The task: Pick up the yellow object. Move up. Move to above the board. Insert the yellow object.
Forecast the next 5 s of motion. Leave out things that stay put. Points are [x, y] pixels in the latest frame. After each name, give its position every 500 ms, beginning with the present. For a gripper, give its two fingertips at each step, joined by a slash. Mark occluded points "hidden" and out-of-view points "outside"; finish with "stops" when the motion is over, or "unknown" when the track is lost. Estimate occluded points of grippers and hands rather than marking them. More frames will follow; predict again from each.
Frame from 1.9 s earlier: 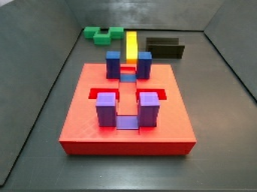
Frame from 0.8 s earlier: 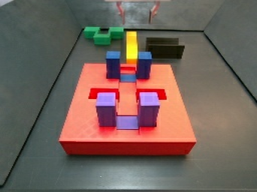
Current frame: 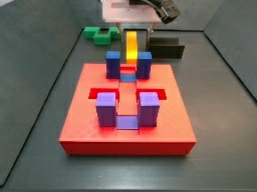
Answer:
yellow bar: [132, 47] [132, 47] [132, 47] [130, 47] [129, 47] [129, 45] [130, 36] [129, 8] hidden hidden hidden
gripper: [147, 40]/[124, 40] [143, 46]/[120, 46] [141, 49]/[119, 49] [135, 48]/[125, 48] [134, 48]/[124, 48] [133, 49]/[123, 48] [134, 38]/[123, 38] [135, 2]/[122, 1] outside outside outside

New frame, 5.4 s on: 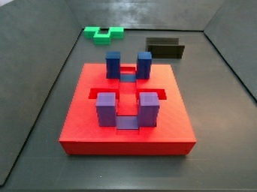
yellow bar: hidden hidden [120, 17] [124, 43] [127, 66] [126, 71] [126, 77] [128, 80] [129, 83] [128, 87] [127, 96]
gripper: outside outside [136, 10]/[113, 10] [141, 44]/[121, 44] [135, 61]/[116, 61] [134, 66]/[115, 66] [136, 70]/[116, 70] [136, 75]/[117, 75] [137, 76]/[119, 75] [136, 81]/[118, 80] [135, 91]/[118, 90]

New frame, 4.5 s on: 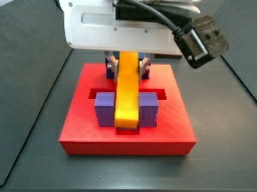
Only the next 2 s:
yellow bar: [128, 87] [127, 96] [128, 97] stops
gripper: [136, 81]/[118, 80] [135, 91]/[118, 90] [136, 93]/[119, 92] [136, 88]/[119, 88] [135, 93]/[119, 92]

